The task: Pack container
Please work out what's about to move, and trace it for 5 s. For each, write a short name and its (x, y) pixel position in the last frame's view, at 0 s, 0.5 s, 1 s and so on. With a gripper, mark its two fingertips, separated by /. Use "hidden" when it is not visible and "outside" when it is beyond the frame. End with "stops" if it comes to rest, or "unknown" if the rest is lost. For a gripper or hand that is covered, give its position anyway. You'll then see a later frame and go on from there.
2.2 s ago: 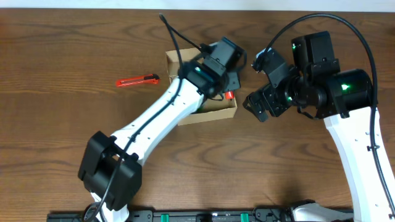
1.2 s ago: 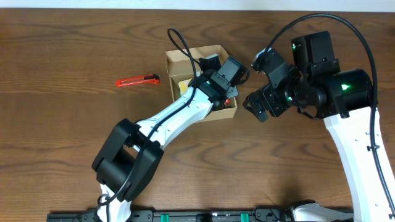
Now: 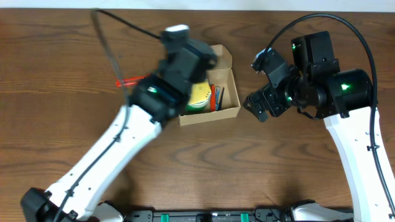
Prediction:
red utility knife: (138, 80) (138, 80) (138, 80) (138, 80) (137, 81) (138, 82) (139, 83) (140, 84) (144, 77) (166, 78) (201, 103)
robot's left gripper: (168, 59)/(189, 55) (120, 56)/(142, 62) (123, 60)/(142, 75) (126, 67)/(142, 84) (130, 71)/(144, 88) (136, 74)/(147, 87) (140, 78)/(146, 85) (141, 80)/(144, 83) (138, 76)/(142, 78) (173, 76)/(176, 80) (204, 100)/(205, 105)

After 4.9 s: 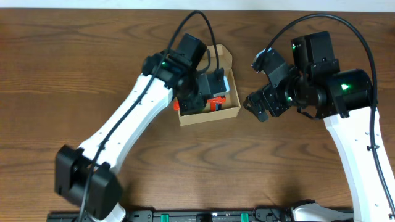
red utility knife: (199, 102) (206, 106) (207, 110) stops
robot's left gripper: (202, 97)/(203, 102) (209, 100)/(210, 103) (210, 94)/(213, 111) (198, 94)/(203, 106) (141, 96)/(157, 112) (131, 115)/(150, 128) (127, 119)/(151, 133) (129, 117)/(152, 131) (131, 121)/(152, 133) (136, 124)/(147, 131) (138, 125)/(145, 129)

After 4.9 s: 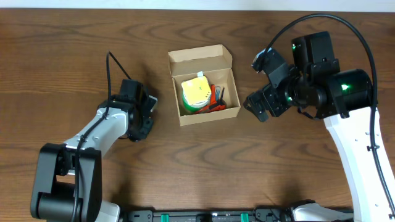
cardboard box with lid: (204, 85) (204, 85) (204, 85) (204, 85) (204, 85) (204, 85) (204, 85) (204, 85) (204, 85) (204, 83) (205, 76)
black correction tape with yellow tip: (139, 129) (142, 105) hidden hidden (230, 87) (229, 88) (228, 100) stops
robot's left gripper: (138, 125)/(145, 129) (137, 111)/(146, 114) (189, 82)/(195, 89) (225, 80)/(231, 87) (228, 81)/(237, 82) (225, 81)/(235, 79) (213, 71)/(234, 68) (170, 45)/(171, 45) (158, 59)/(159, 58) (170, 65)/(170, 65) (177, 56)/(177, 56)
robot's right gripper: (245, 104)/(272, 84) (245, 104)/(272, 84) (245, 104)/(272, 84) (245, 104)/(272, 84) (245, 104)/(272, 84) (245, 104)/(272, 84) (245, 104)/(272, 84) (242, 93)/(268, 72) (253, 54)/(253, 54) (236, 62)/(236, 62) (223, 58)/(223, 58)

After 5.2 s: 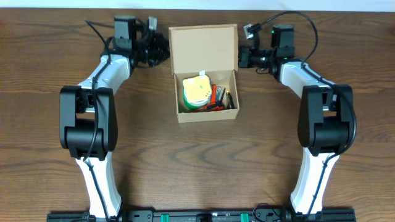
cardboard box with lid: (205, 74) (206, 82) (207, 96) stops
robot's left gripper: (180, 45)/(180, 45) (177, 56)/(177, 56) (179, 75)/(180, 76) (188, 101)/(188, 101) (187, 106)/(187, 106) (180, 102)/(181, 102) (177, 139)/(181, 141) (166, 134)/(190, 148) (130, 127)/(159, 135) (91, 140)/(122, 134) (94, 139)/(123, 133)
robot's right gripper: (225, 53)/(225, 53) (228, 53)/(228, 53) (235, 74)/(235, 74) (234, 98)/(234, 98) (232, 105)/(232, 105) (238, 95)/(238, 95) (233, 130)/(235, 127) (226, 136)/(241, 119) stops

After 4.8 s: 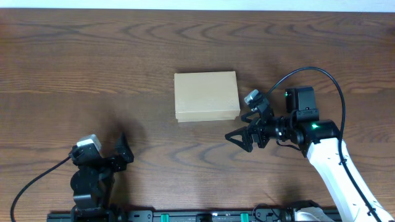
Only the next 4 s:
robot's right gripper: (226, 136)/(241, 119) (226, 136)/(241, 119) (229, 134)/(245, 118) (252, 126)/(282, 106) (245, 150)/(274, 133) (244, 151)/(272, 139) stops

